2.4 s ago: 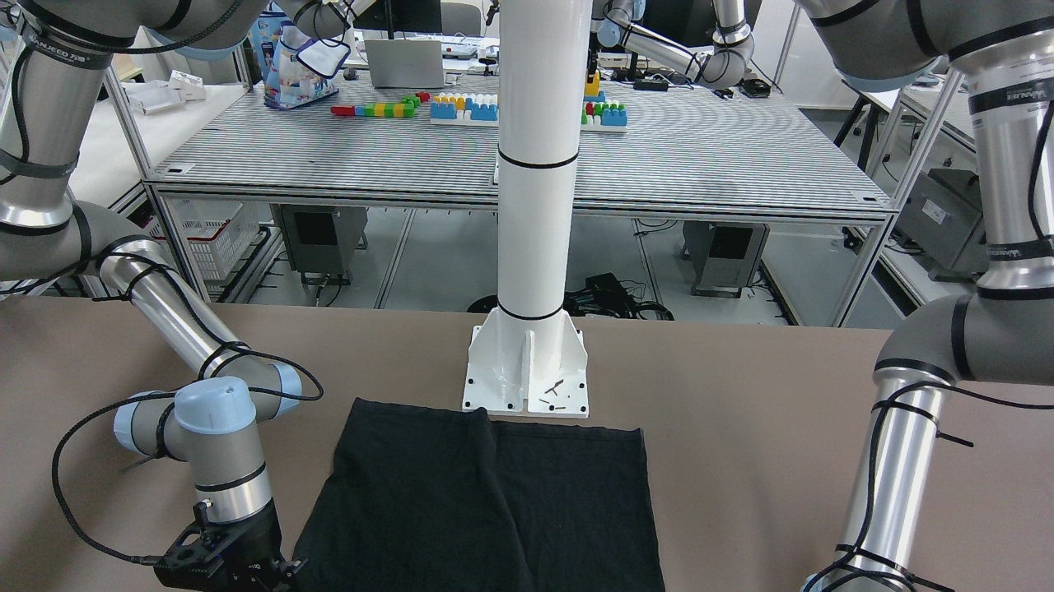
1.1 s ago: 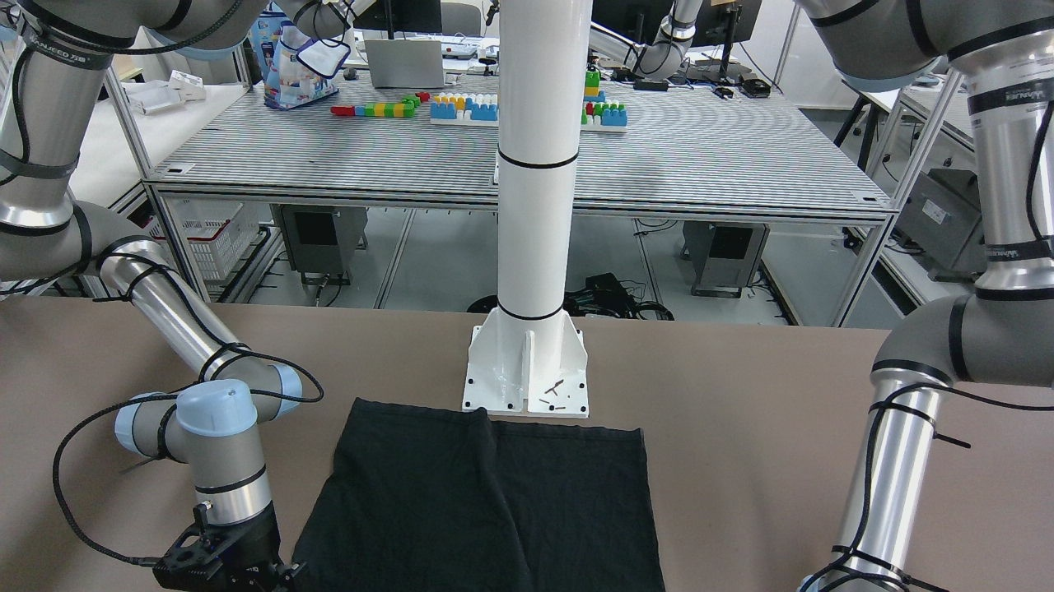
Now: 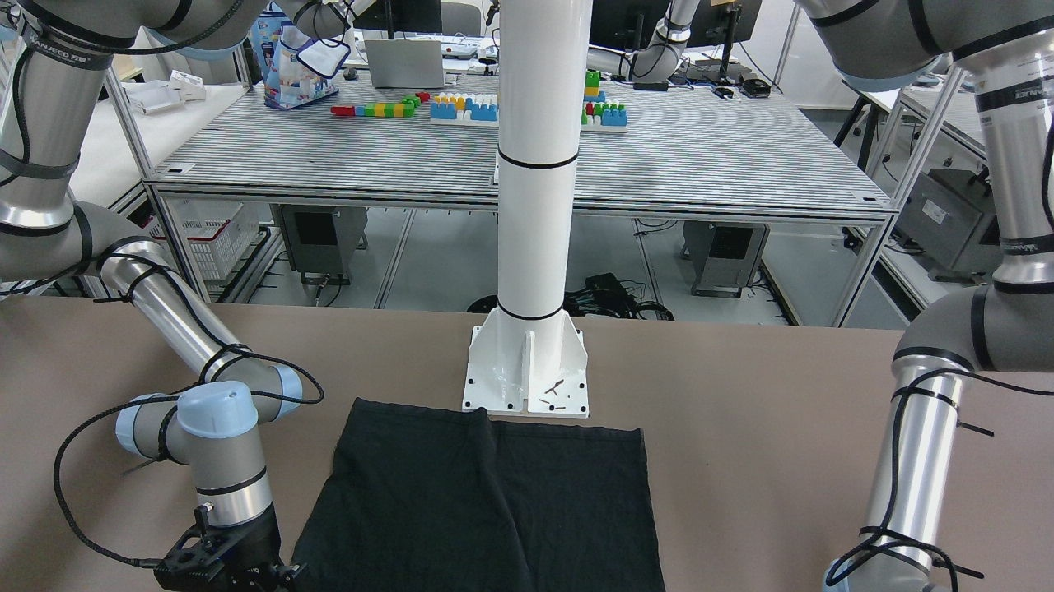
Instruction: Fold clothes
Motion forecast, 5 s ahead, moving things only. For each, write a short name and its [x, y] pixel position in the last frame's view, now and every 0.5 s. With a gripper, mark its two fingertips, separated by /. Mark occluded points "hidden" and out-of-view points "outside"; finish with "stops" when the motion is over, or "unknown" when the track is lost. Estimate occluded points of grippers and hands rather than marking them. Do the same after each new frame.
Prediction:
left gripper: outside outside outside outside outside outside outside outside outside [253, 556]/[309, 561] [284, 496]/[332, 499]

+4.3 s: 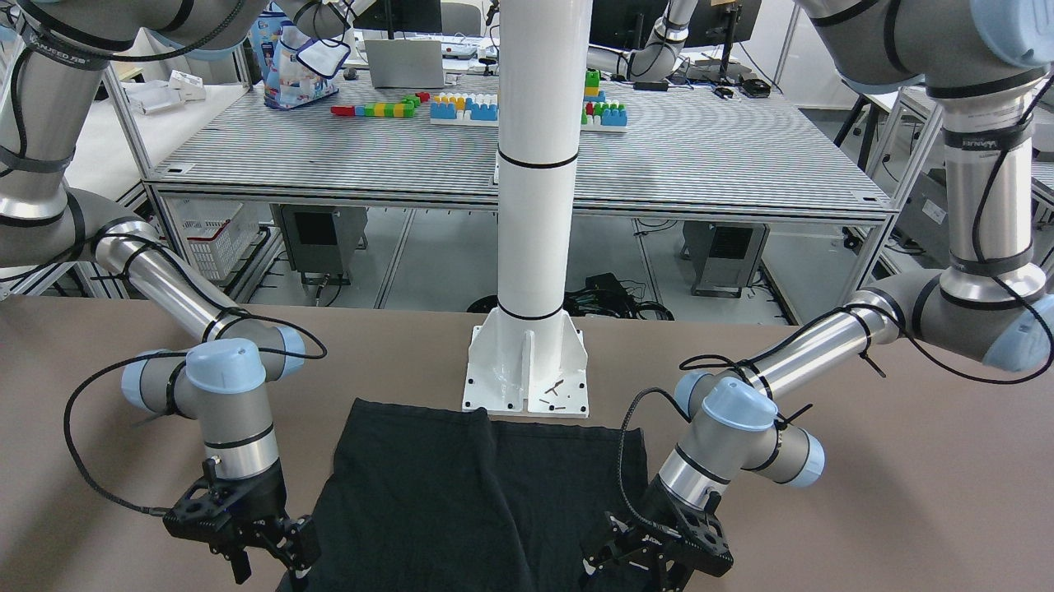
left gripper: [240, 581]/[300, 585] [272, 520]/[323, 524] [303, 459]/[346, 462] [327, 416]/[362, 418] [339, 404]/[365, 405] [344, 403]/[363, 404] [349, 403]/[361, 403] [352, 403]/[360, 403] stops
right gripper: [585, 582]/[659, 590] [588, 571]/[660, 582] [591, 561]/[661, 573] [592, 552]/[661, 566] [588, 546]/[659, 563] [585, 543]/[656, 561] [581, 539]/[652, 559] [581, 538]/[653, 558] [583, 534]/[654, 553] [594, 501]/[653, 515] [606, 467]/[652, 477]

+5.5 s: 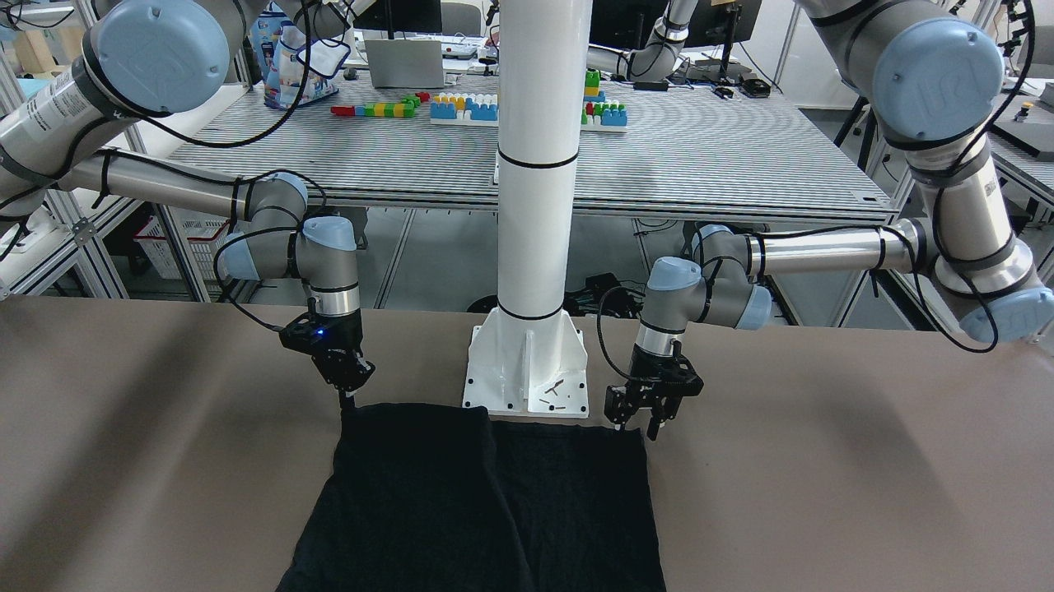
black cloth garment: [481, 511] [481, 511] [481, 511] [481, 511] [482, 505] [479, 498] [478, 499] [477, 510] [465, 561] [454, 574] [448, 582]
left gripper: [344, 406]/[349, 406] [344, 406]/[349, 406] [343, 406]/[348, 406] [342, 405]/[347, 405] [340, 392]/[345, 392] [335, 375]/[340, 375] [334, 387]/[339, 387] [331, 432]/[336, 432] [247, 518]/[254, 518] outside outside
right gripper: [618, 434]/[651, 439] [624, 434]/[648, 437] [631, 433]/[645, 435] [638, 430]/[643, 430] [644, 409]/[649, 409] [634, 381]/[639, 381] [624, 390]/[629, 390] [618, 441]/[625, 441] [667, 536]/[674, 536] outside outside

